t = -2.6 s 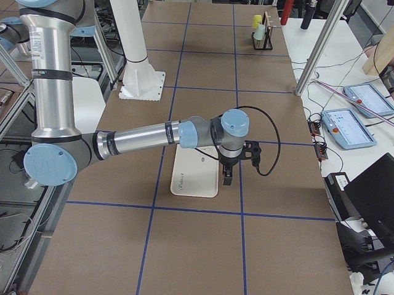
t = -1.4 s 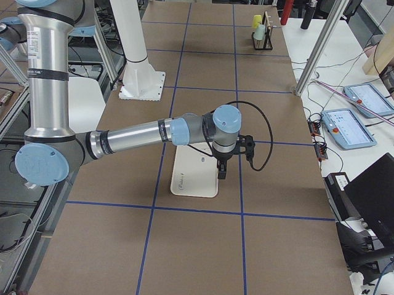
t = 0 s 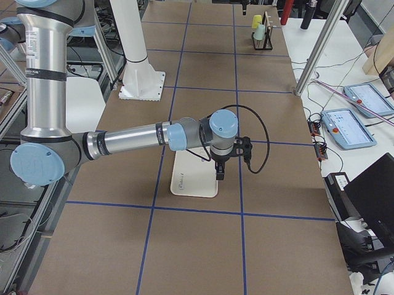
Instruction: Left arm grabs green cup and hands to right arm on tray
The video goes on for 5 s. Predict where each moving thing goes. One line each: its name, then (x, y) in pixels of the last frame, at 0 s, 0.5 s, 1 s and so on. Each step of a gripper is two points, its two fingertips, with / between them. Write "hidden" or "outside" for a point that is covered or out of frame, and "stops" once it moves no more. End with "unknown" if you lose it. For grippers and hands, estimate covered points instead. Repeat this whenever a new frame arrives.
robot's left gripper: (243, 11)/(243, 16) (250, 17)/(250, 23) (256, 21)/(255, 28) (257, 25)/(257, 32) (257, 27)/(257, 33) (257, 27)/(257, 34) (258, 28)/(258, 34) (257, 28)/(258, 34) (258, 28)/(258, 34) (260, 26)/(260, 31) (262, 19)/(263, 23)

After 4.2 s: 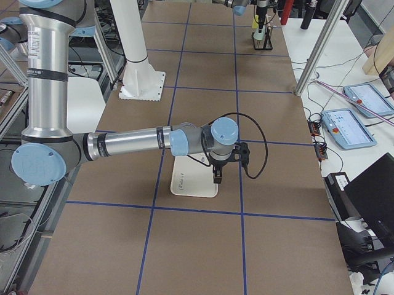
pale green cup: (260, 32) (264, 26) (258, 25) (252, 25) (246, 25) (233, 37) (231, 39) (229, 34) (223, 25) (215, 18) (210, 14)
robot's left gripper: (258, 28)/(258, 34) (262, 22)/(263, 27) (260, 17)/(260, 21) (255, 11)/(255, 16) (243, 21)/(246, 25) (230, 34)/(236, 35) (225, 41)/(232, 38) (225, 34)/(232, 26) (218, 26)/(226, 18) (209, 16)/(218, 9) (206, 15)/(215, 8)
robot's right gripper: (215, 159)/(216, 179) (215, 159)/(216, 179) (215, 158)/(216, 178) (216, 158)/(217, 177) (219, 151)/(222, 169) (229, 128)/(232, 145) (232, 95)/(231, 113) (224, 67)/(221, 85) (216, 42)/(213, 61) (207, 29)/(203, 46) (207, 25)/(203, 42)

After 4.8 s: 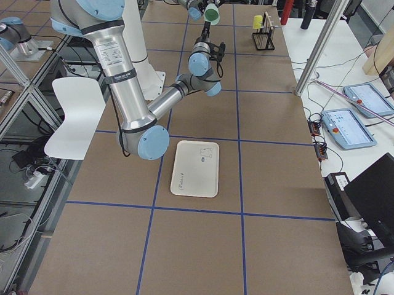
pale green cup: (211, 14) (209, 15) (206, 17) (204, 18) (203, 19) (203, 23) (206, 29) (207, 32) hidden hidden (203, 151)
robot's left gripper: (207, 15)/(216, 8) (205, 16)/(215, 9) (202, 18)/(212, 11) (199, 19)/(210, 13) (198, 21)/(208, 15) (195, 21)/(209, 12) (195, 17)/(209, 7) (211, 16)/(223, 3) (224, 26)/(236, 15) (228, 36)/(239, 29) (229, 38)/(240, 32)
robot's right gripper: (207, 26)/(203, 43) (207, 24)/(203, 40) (207, 22)/(203, 38) (206, 21)/(202, 35) (204, 22)/(202, 31) (203, 25)/(203, 26) (204, 29)/(203, 30) (209, 54)/(209, 55) (222, 86)/(221, 87) (220, 124)/(220, 125) (210, 150)/(210, 151)

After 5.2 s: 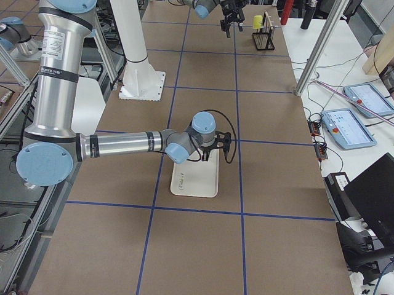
pale green cup: (203, 151) (201, 156) (198, 161) (197, 165) stops
robot's left gripper: (229, 39)/(240, 33) (229, 39)/(240, 33) (229, 39)/(240, 33) (229, 39)/(240, 33) (229, 39)/(240, 33) (229, 39)/(240, 34) (234, 39)/(243, 36) (233, 28)/(236, 30) (224, 7)/(222, 14) outside/(214, 1) outside
robot's right gripper: (207, 153)/(207, 154) (200, 162)/(200, 163) (198, 169)/(198, 170) (197, 166)/(196, 175) (199, 155)/(197, 172) (204, 149)/(201, 168) (213, 146)/(211, 167) (217, 151)/(217, 171) (220, 153)/(222, 173) (220, 155)/(222, 175) (221, 156)/(223, 175)

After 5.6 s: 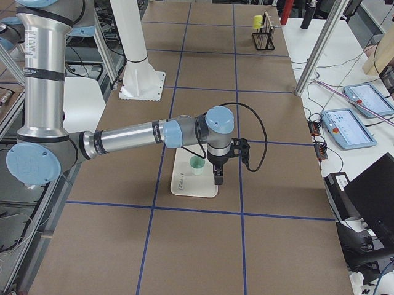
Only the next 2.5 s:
robot's right gripper: (216, 162)/(218, 182) (214, 166)/(215, 186) (210, 174)/(210, 194) (209, 175)/(209, 195) (207, 171)/(206, 191) (206, 171)/(206, 191)

